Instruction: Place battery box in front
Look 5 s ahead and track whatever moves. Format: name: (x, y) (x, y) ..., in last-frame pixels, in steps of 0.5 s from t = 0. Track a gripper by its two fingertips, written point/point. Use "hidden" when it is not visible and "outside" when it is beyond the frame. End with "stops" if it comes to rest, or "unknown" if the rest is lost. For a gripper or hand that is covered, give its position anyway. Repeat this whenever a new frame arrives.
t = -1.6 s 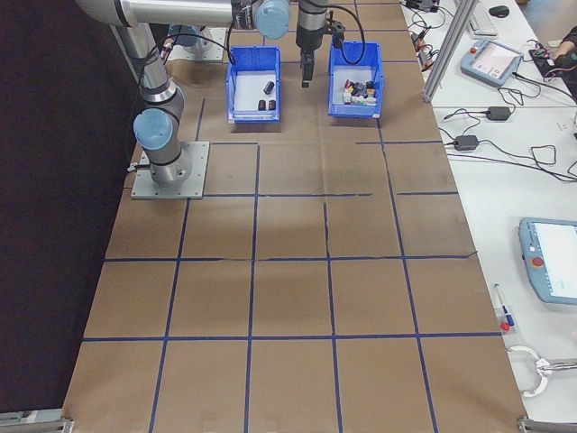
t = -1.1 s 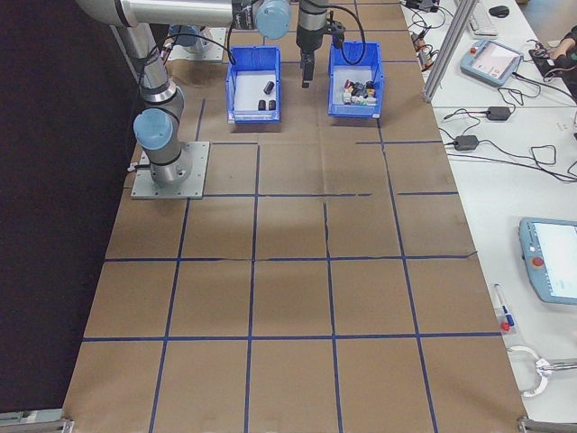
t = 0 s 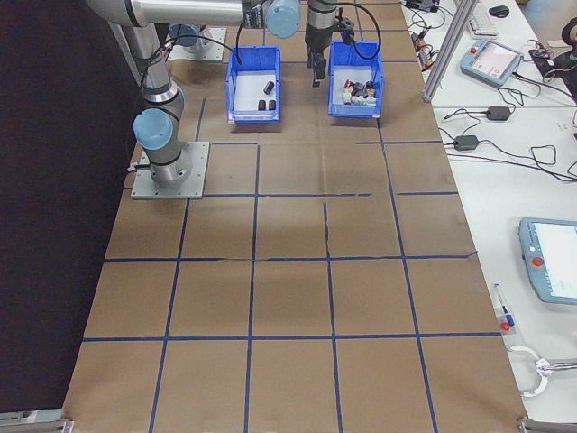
blue bin with black batteries: (253, 84) (253, 84) (253, 84) (253, 84) (253, 84) (253, 84) (253, 84) (253, 84) (253, 84) (258, 81) (265, 76)
blue bin with colorful buttons: (355, 79) (355, 79) (355, 79) (355, 79) (355, 79) (355, 79) (355, 79) (356, 78) (357, 77) (361, 88) (367, 109)
robot's left gripper: outside outside (254, 2)/(268, 13) (230, 25)/(249, 32) (209, 44)/(232, 49) (213, 54)/(235, 56) (217, 61)/(239, 62) (219, 68)/(240, 69) (221, 75)/(239, 75) (233, 77)/(236, 77) (239, 75)/(239, 75)
robot's right gripper: (309, 70)/(312, 88) (323, 67)/(334, 84) (331, 55)/(351, 66) (321, 50)/(344, 54) (317, 50)/(339, 50) (317, 62)/(338, 62) (323, 70)/(340, 69) (331, 67)/(332, 67) (334, 65)/(334, 65) (343, 62)/(343, 62) (354, 76)/(354, 76)

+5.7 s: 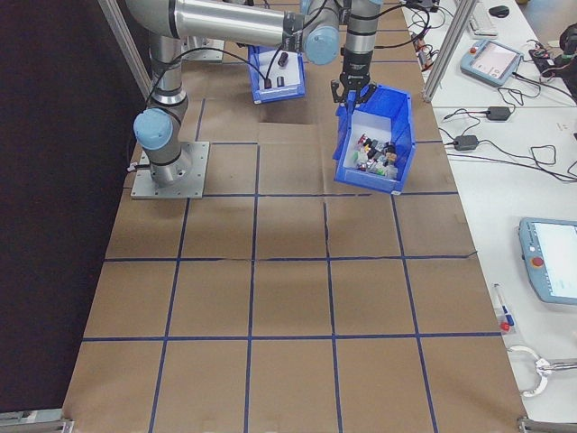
blue bin with black batteries: (276, 69) (305, 65) (335, 61) (344, 67) (350, 74) (354, 81) stops
blue bin with colorful buttons: (375, 139) (363, 146) (352, 154) (348, 156) (347, 158) (343, 158) (323, 155) (303, 151) (291, 141) (285, 127) (280, 113)
robot's left gripper: (258, 54)/(258, 54) (283, 42)/(283, 42) (310, 49)/(310, 49) (321, 68)/(321, 68) (325, 75)/(325, 75) (328, 77)/(332, 77) (321, 74)/(342, 71) (316, 57)/(338, 56) (309, 3)/(329, 9) outside outside
robot's right gripper: (348, 116)/(348, 116) (333, 136)/(333, 136) (321, 140)/(321, 140) (319, 141)/(319, 141) (319, 141)/(319, 141) (312, 142)/(312, 142) (289, 141)/(289, 141) (272, 138)/(272, 138) (268, 128)/(268, 128) (259, 113)/(259, 113) (255, 102)/(255, 102)

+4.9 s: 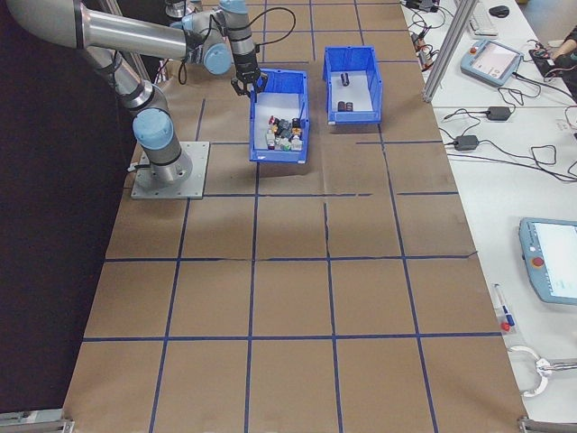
blue bin with colorful buttons: (279, 115) (282, 104) (283, 97) stops
robot's right gripper: (255, 104)/(255, 104) (258, 93)/(258, 93) (261, 85)/(261, 85) (249, 85)/(270, 80) (249, 80)/(271, 75) (253, 72)/(275, 68) (270, 73)/(290, 79) (297, 65)/(305, 81) (318, 59)/(318, 76) (320, 64)/(320, 81) (319, 67)/(319, 85)

